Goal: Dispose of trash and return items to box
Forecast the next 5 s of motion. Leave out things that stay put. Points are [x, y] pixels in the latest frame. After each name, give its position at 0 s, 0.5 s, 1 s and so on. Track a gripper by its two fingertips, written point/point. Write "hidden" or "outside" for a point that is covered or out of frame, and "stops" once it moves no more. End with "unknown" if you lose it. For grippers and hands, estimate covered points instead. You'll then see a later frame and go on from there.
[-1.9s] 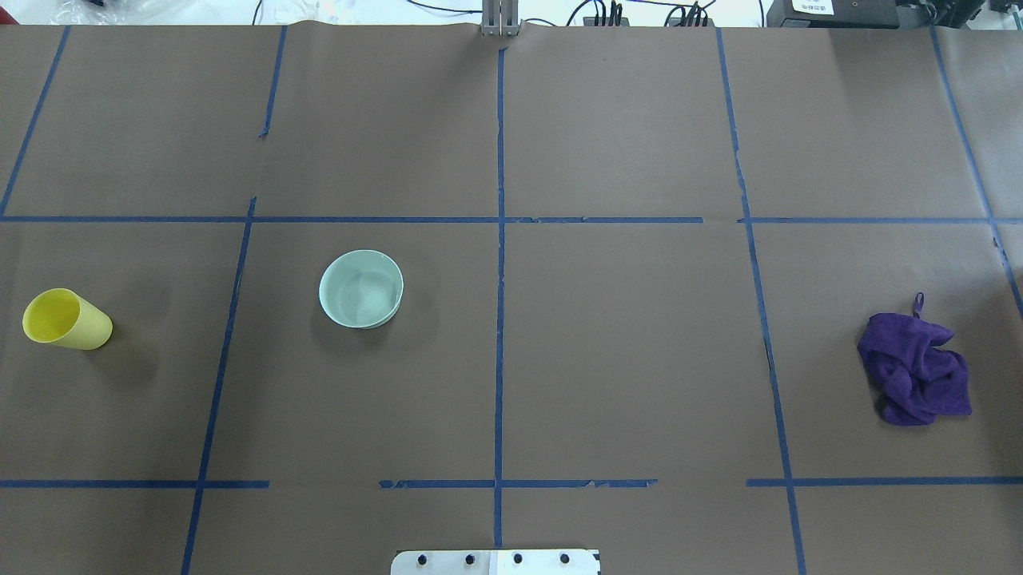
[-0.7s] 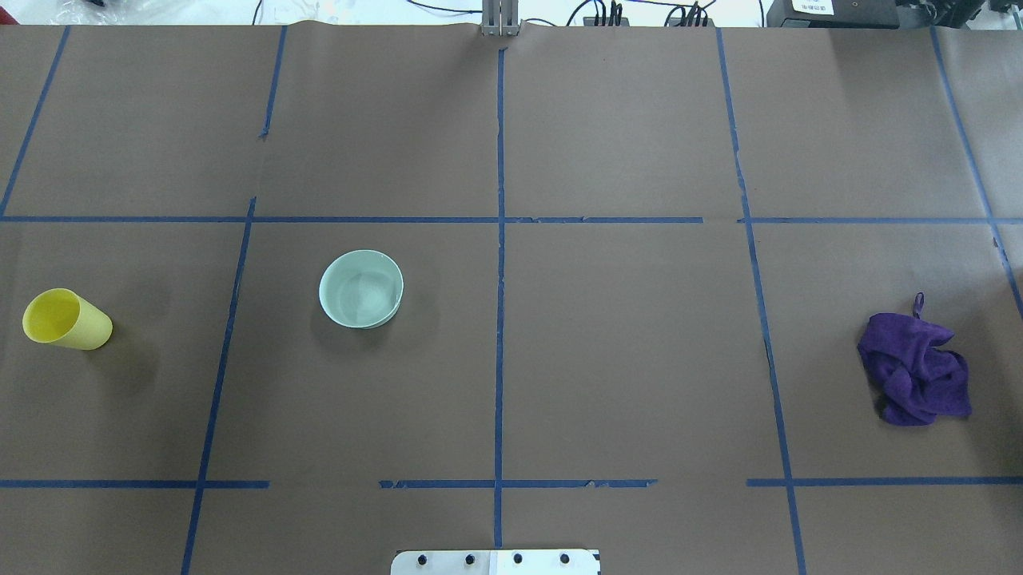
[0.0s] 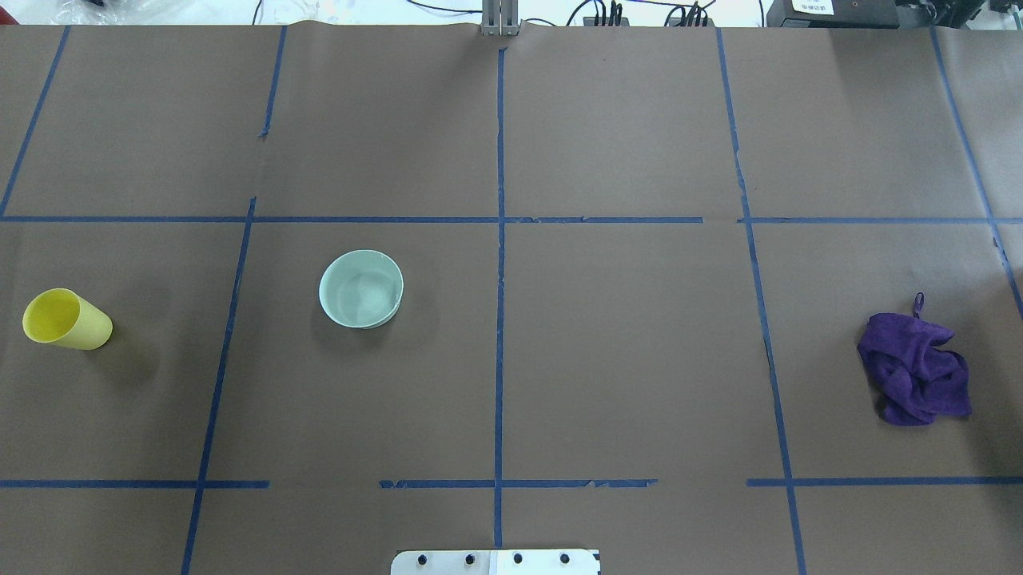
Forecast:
yellow cup: [67, 319] [67, 319] [67, 319] [67, 319] [63, 320] [42, 322] [27, 324] hidden hidden hidden hidden
left gripper: outside [18, 248]/[8, 251] [33, 266]/[18, 270] [46, 294]/[27, 300] [43, 311]/[26, 318] [21, 306]/[11, 312] [5, 303]/[0, 308] outside outside outside outside

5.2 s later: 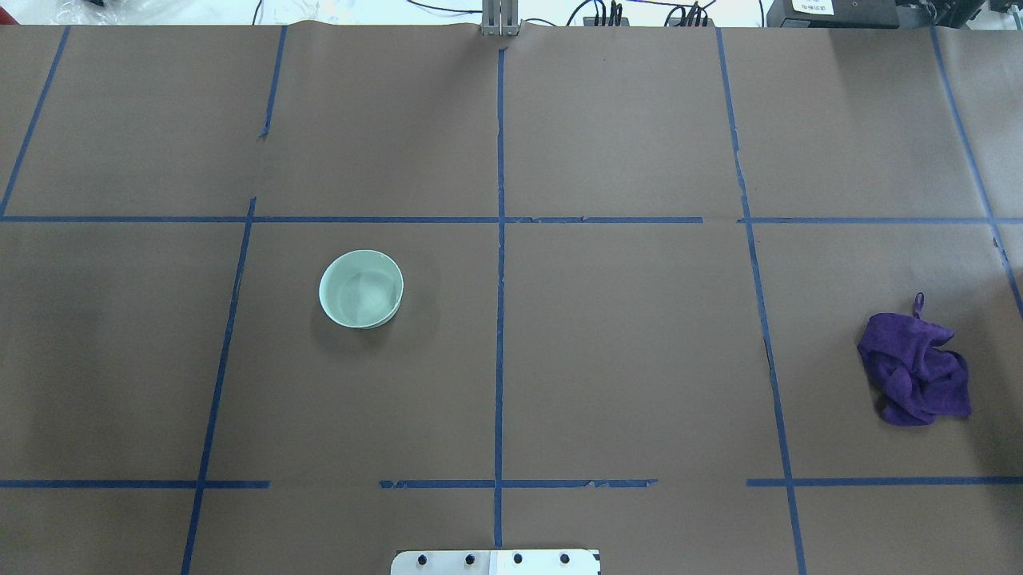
right gripper: outside outside outside outside [915, 319]/[932, 324] [881, 355]/[901, 360] [897, 353]/[910, 357] [937, 331]/[945, 335] outside outside outside

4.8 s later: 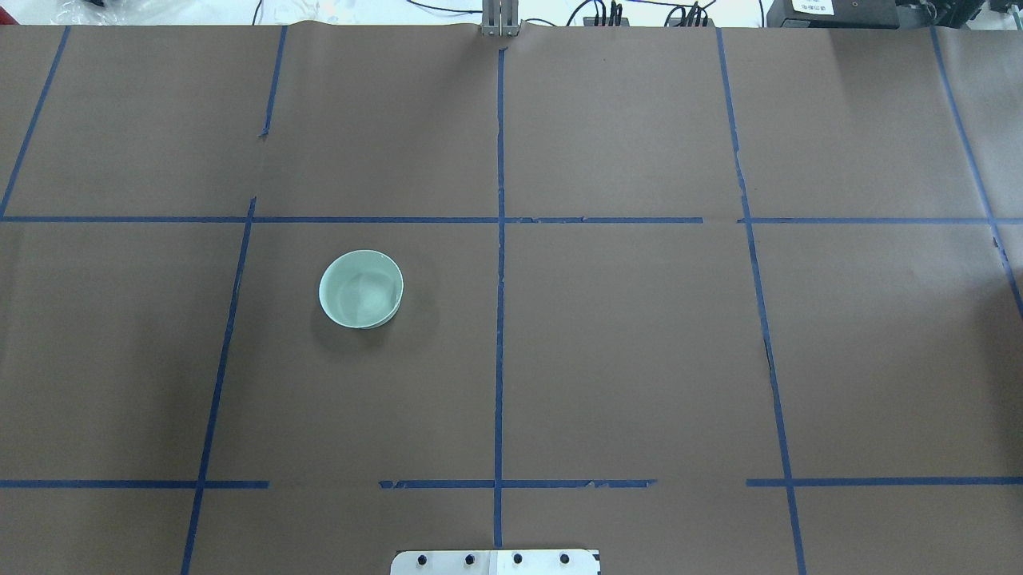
pale green bowl: [361, 289] [361, 289] [361, 289] [361, 289] [361, 289] [361, 289] [362, 285] [333, 278] [136, 196] hidden hidden
left gripper: outside outside outside [225, 221]/[209, 220] [312, 257]/[298, 257] [342, 278]/[327, 279] [343, 281]/[332, 283] [308, 271]/[299, 272] [104, 179]/[94, 179] outside outside

